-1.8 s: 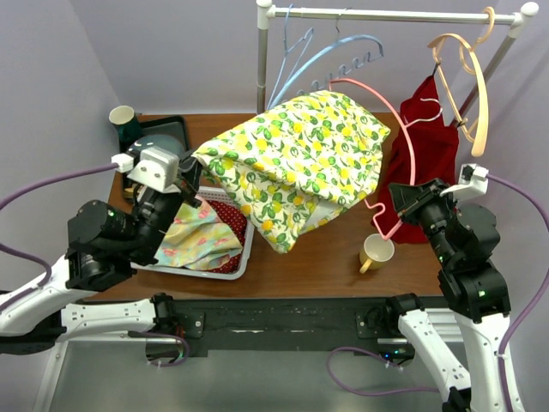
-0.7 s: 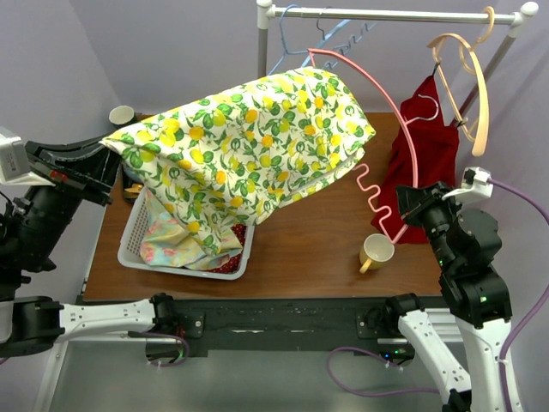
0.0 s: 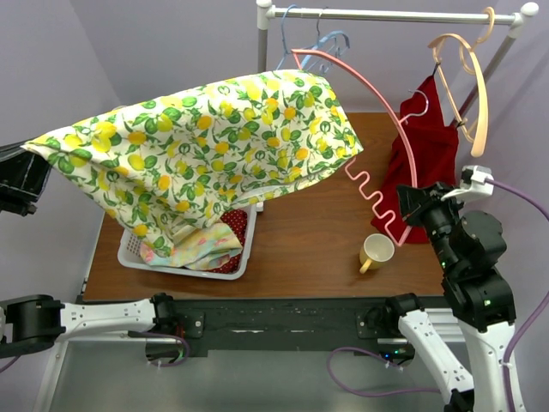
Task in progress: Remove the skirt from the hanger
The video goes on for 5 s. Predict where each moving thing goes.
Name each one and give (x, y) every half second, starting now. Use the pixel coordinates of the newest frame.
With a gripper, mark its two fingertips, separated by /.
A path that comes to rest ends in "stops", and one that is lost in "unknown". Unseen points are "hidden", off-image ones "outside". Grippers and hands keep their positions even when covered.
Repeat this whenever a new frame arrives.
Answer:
lemon-print skirt: (199, 149) (191, 154) (171, 163) (148, 173) (113, 198) (153, 204) (203, 207) (209, 211) (208, 214) (203, 218) (185, 221)
pink wavy hanger: (362, 139) (366, 140) (356, 146) (343, 153) (333, 160) (333, 167) (345, 165) (364, 163) (375, 164) (379, 165) (380, 165)
blue wavy hanger: (316, 70) (317, 73) (320, 76) (323, 81) (324, 83) (324, 80) stops
blue wire hanger: (287, 76) (287, 76) (289, 79) (291, 83) stops
robot's left gripper: (54, 134)/(54, 134) (36, 134)/(36, 135) (31, 140)/(31, 140) (120, 118)/(120, 118) (3, 71)/(3, 71) (116, 108)/(116, 108) (182, 173)/(182, 173) (155, 218)/(156, 217) (125, 198)/(157, 182) (184, 176)/(206, 174) (188, 229)/(199, 223)
robot's right gripper: (402, 184)/(406, 185) (415, 183)/(420, 184) (414, 178)/(420, 179) (379, 172)/(383, 170) (366, 183)/(369, 181) (371, 195)/(374, 193) (391, 200)/(394, 198) (405, 201)/(408, 199) (413, 202)/(416, 201) stops

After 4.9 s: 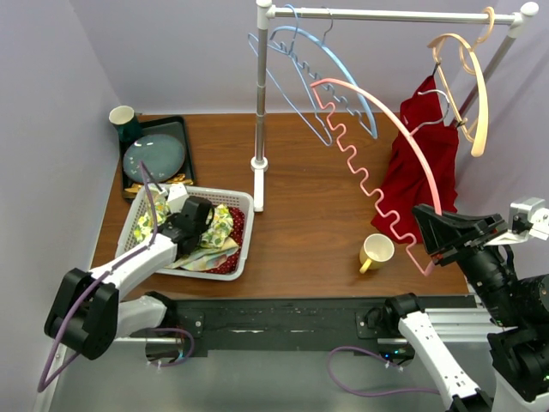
pink wavy hanger: (380, 165) (377, 166) (384, 162) (394, 157) (403, 137) (392, 119) (387, 94) (367, 83) (364, 80) (356, 81) (365, 82)
robot's left gripper: (188, 230)/(198, 225) (166, 190)/(185, 175) (177, 251)/(191, 238) (173, 222)/(193, 202) (174, 174)/(207, 172) (183, 181)/(215, 186) (184, 180)/(216, 186) (185, 180)/(217, 186) (185, 180)/(217, 186) (186, 180)/(218, 186) (191, 181)/(223, 188)
robot's right gripper: (415, 203)/(419, 202) (412, 202)/(416, 201) (412, 201)/(416, 200) (420, 196)/(424, 195) (428, 168)/(433, 168) (411, 140)/(416, 141) (399, 113)/(403, 114) (388, 95)/(392, 95) (368, 114)/(396, 112) (430, 86)/(470, 92) (460, 87)/(500, 94)

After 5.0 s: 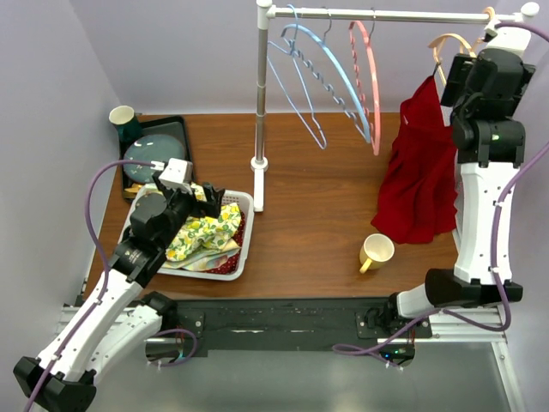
red skirt: (419, 170) (419, 170) (417, 165) (415, 161) (412, 156) (409, 154) (395, 151) (391, 158) (391, 172) (390, 181) (391, 184)
beige hanger: (463, 84) (463, 84) (459, 77) (454, 71) (449, 65) (442, 64) (436, 64) (437, 83) (443, 106) (444, 119) (441, 123)
robot's left gripper: (192, 181)/(223, 189) (194, 181)/(225, 190) (194, 181)/(225, 190) (192, 181)/(224, 190) (192, 181)/(224, 190) (192, 181)/(223, 189) (190, 180)/(222, 189) (193, 179)/(225, 189) (243, 157)/(270, 179) (335, 175)/(357, 206) (380, 179)/(403, 210)
robot's right gripper: (465, 89)/(506, 97) (450, 109)/(484, 115) (457, 96)/(468, 97) (452, 84)/(459, 85) (449, 76)/(456, 77) (443, 72)/(450, 73) (439, 67)/(446, 68) (437, 90)/(443, 92) (446, 111)/(451, 115) (441, 125)/(445, 129) (437, 125)/(440, 129)

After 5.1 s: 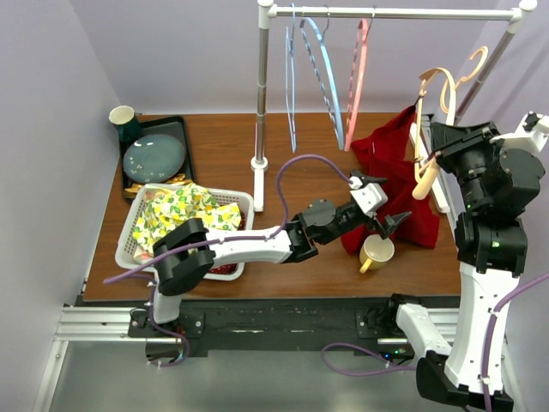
pink wavy hanger: (357, 81) (364, 81) (361, 81) (363, 81) (354, 79) (353, 76) (354, 75) (351, 74) (350, 75) (336, 84) (339, 88)
red skirt: (391, 185) (391, 185) (381, 187) (377, 192) (376, 191) (371, 188) (342, 176) (315, 214) (308, 247) stops
beige hanger: (440, 124) (435, 122) (420, 123) (414, 123) (413, 119) (421, 118) (438, 110) (414, 154) (379, 181) (378, 196) (383, 204)
blue wavy hanger: (323, 79) (323, 79) (321, 79) (319, 79) (317, 79) stops
robot's left gripper: (388, 179)/(410, 210) (404, 181)/(406, 183) (389, 167)/(389, 167) (386, 169)/(386, 169) (391, 171)/(391, 172) (379, 169)/(379, 170) (323, 160)/(323, 160) (295, 203)/(296, 203) (291, 184)/(311, 215) (301, 166)/(326, 194) (312, 161)/(337, 189)
robot's right gripper: (436, 125)/(439, 128) (431, 123)/(434, 126) (417, 129)/(420, 132) (413, 126)/(417, 129) (409, 121)/(413, 124) (421, 120)/(425, 123) (438, 115)/(442, 117) (422, 169)/(427, 170) (386, 194)/(389, 193) (392, 221)/(395, 219) (397, 231)/(400, 228)

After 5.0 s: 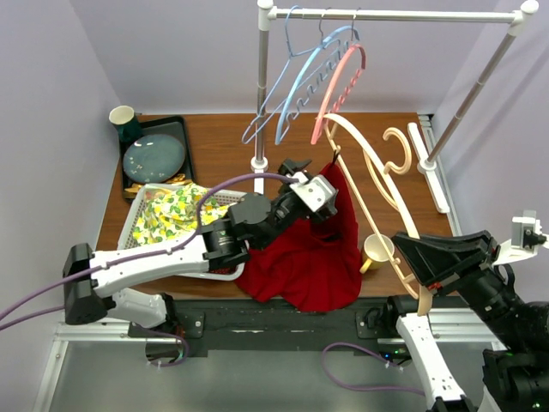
pink wavy hanger: (339, 88) (344, 88) (341, 76) (337, 84) (347, 77) (348, 77) (344, 77) (344, 77) (343, 77) (345, 79) (340, 79)
red skirt: (305, 247) (306, 247) (309, 245) (317, 237) (319, 230) (320, 227) (327, 215) (324, 212) (318, 213) (302, 225) (284, 256)
beige hanger: (383, 204) (388, 204) (391, 201) (396, 198) (400, 196) (403, 196) (406, 194) (404, 193) (409, 185) (424, 166) (409, 107)
robot's left gripper: (312, 161)/(337, 188) (334, 171)/(336, 173) (344, 165)/(344, 165) (353, 155)/(353, 155) (354, 142)/(354, 142) (353, 146)/(354, 146) (364, 131)/(364, 131) (357, 123)/(357, 124) (345, 143)/(345, 143) (306, 156)/(307, 156) (282, 191)/(282, 192)
robot's right gripper: (397, 231)/(400, 228) (401, 232)/(404, 230) (401, 228)/(404, 226) (402, 227)/(405, 225) (402, 225)/(405, 222) (406, 225)/(409, 223) (407, 222)/(410, 220) (404, 224)/(407, 221) (410, 219)/(413, 217) (404, 166)/(407, 167) (395, 109)/(399, 111)

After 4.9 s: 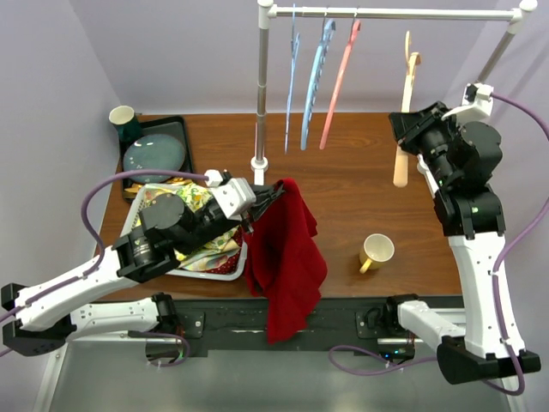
red skirt: (285, 256) (280, 257) (277, 254) (272, 251) (270, 246) (220, 185) (202, 199) (200, 215) (201, 221) stops
beige hanger: (407, 110) (423, 85) (437, 73) (429, 69) (412, 75) (415, 82) (408, 75) (400, 73) (404, 77) (407, 79) (419, 79)
robot's left gripper: (283, 187)/(283, 187) (271, 199)/(272, 199) (266, 195)/(266, 195) (252, 185)/(253, 186) (249, 180)/(249, 180) (158, 94)/(158, 94) (159, 100)/(159, 100) (197, 180)/(198, 180) (177, 228)/(193, 220) (171, 186)/(199, 177) (193, 174)/(219, 175)
robot's right gripper: (394, 115)/(397, 116) (396, 82)/(400, 84) (412, 87)/(414, 88) (405, 77)/(407, 78) (398, 76)/(405, 83) (394, 111)/(417, 125) (388, 139)/(411, 147) (382, 149)/(406, 154) (378, 154)/(402, 155) (376, 158)/(402, 157) (373, 161)/(399, 158)

